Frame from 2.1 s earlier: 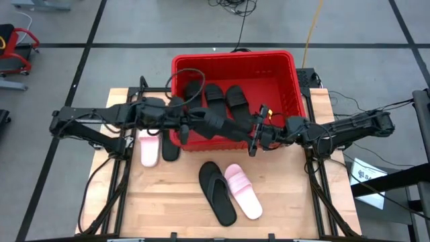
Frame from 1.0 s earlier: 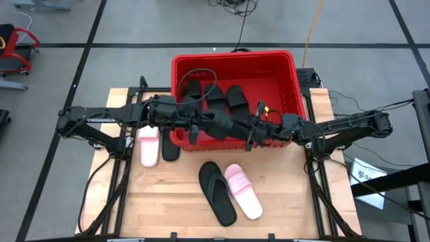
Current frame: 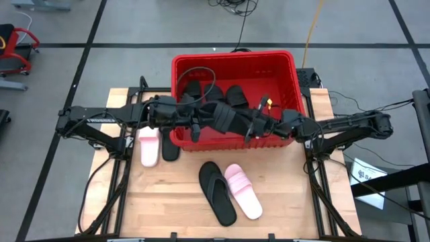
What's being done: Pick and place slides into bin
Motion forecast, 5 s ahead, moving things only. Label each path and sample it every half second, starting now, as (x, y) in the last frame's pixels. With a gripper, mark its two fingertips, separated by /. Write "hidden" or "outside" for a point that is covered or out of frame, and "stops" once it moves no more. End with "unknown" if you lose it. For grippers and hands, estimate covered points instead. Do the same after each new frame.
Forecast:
black slide: (230, 119) (239, 91) (259, 90) (261, 96) (261, 99) stops
robot's right gripper: (234, 110)/(234, 110) (250, 85)/(251, 85) (267, 81)/(267, 81) (268, 87)/(268, 87) (266, 90)/(266, 90) (265, 88)/(265, 88) (261, 90)/(262, 90) (261, 90)/(262, 90) (259, 92)/(264, 88) (259, 95)/(265, 92) (258, 96)/(263, 91)

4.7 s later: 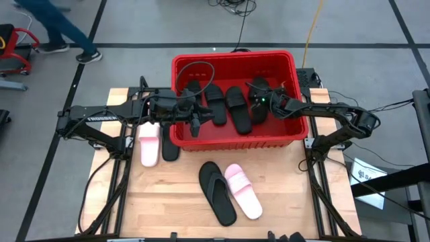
robot's left gripper: (213, 111)/(215, 116) (213, 111)/(215, 116) (213, 112)/(215, 117) (213, 112)/(215, 117) (213, 112)/(215, 117) (213, 112)/(215, 117) (213, 112)/(215, 117) (213, 112)/(215, 117) (213, 112)/(215, 117) (213, 112)/(215, 117) (196, 121)/(199, 126)
robot's right gripper: (258, 96)/(263, 92) (258, 96)/(262, 91) (255, 101)/(258, 95) (256, 100)/(257, 94) (259, 98)/(260, 92) (259, 93)/(259, 90) (253, 96)/(253, 96) (252, 98)/(252, 97) (251, 101)/(251, 94) (255, 95)/(256, 90) (257, 98)/(260, 92)

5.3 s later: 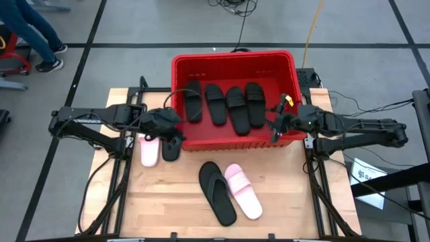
pink slide: (243, 192) (243, 192) (243, 192) (243, 192) (243, 191) (244, 189) (244, 186) (244, 184) (246, 177) (244, 145) (242, 113)
robot's left gripper: (184, 134)/(187, 139) (174, 144)/(177, 149) (174, 144)/(177, 149) (174, 145)/(176, 151) (174, 145)/(176, 151) (174, 145)/(176, 151) (174, 145)/(176, 151) (174, 145)/(176, 151) (174, 145)/(176, 151) (176, 145)/(177, 151) (181, 145)/(182, 151)
robot's right gripper: (256, 116)/(258, 109) (257, 152)/(256, 146) (257, 177)/(254, 172) (251, 189)/(247, 184) (246, 193)/(243, 188) (247, 184)/(244, 180) (244, 179)/(244, 177) (244, 176)/(244, 176) (243, 172)/(243, 171) (238, 157)/(238, 157) (241, 106)/(241, 106)

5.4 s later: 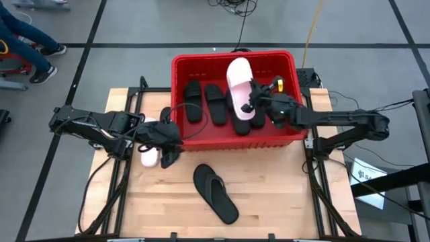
pink slide: (241, 88) (241, 96) (241, 102) (241, 104) (241, 105) stops
robot's left gripper: (184, 145)/(185, 151) (191, 143)/(192, 150) stops
robot's right gripper: (250, 79)/(250, 79) (247, 89)/(247, 89) (246, 95)/(246, 95) (246, 96)/(246, 96) (245, 99)/(246, 97) (240, 103)/(244, 98) (237, 105)/(240, 99) (242, 93)/(246, 89) (255, 92)/(261, 88) (251, 146)/(252, 139) (256, 173)/(255, 170)

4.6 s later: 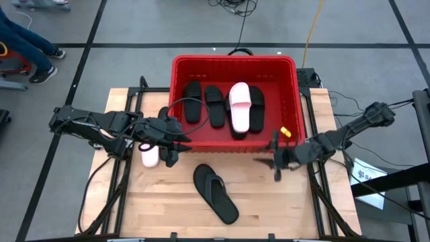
robot's left gripper: (192, 142)/(193, 148) (192, 142)/(192, 148) (192, 142)/(192, 148) (181, 144)/(183, 150) (148, 145)/(151, 152) (144, 141)/(147, 147) (149, 143)/(153, 147) (143, 139)/(149, 142) (145, 138)/(150, 141) (148, 134)/(152, 139) (147, 135)/(151, 139)
robot's right gripper: (253, 157)/(252, 150) (255, 167)/(255, 166) (253, 146)/(253, 146) (251, 148)/(251, 148) (255, 153)/(255, 153) (261, 148)/(261, 148) (264, 146)/(264, 146) (268, 143)/(268, 143) (271, 136)/(271, 136) (273, 130)/(273, 130) (273, 130)/(273, 130)

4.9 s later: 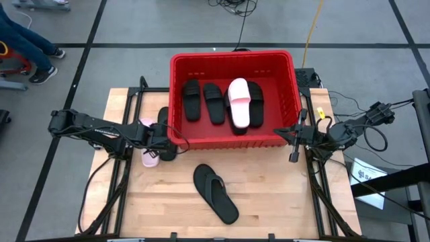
pink slide: (149, 142) (149, 141) (149, 141) (150, 141) (150, 141) (150, 141) (150, 141) (150, 141) (150, 142) (153, 147) (156, 153)
robot's left gripper: (147, 135)/(151, 140) (147, 132)/(151, 136) (148, 133)/(149, 135) (148, 134)/(148, 134) (147, 134)/(149, 136) (147, 133)/(151, 138) (146, 131)/(150, 136) (146, 132)/(150, 137) (147, 136)/(147, 137) (148, 141)/(148, 141) (152, 147)/(152, 147)

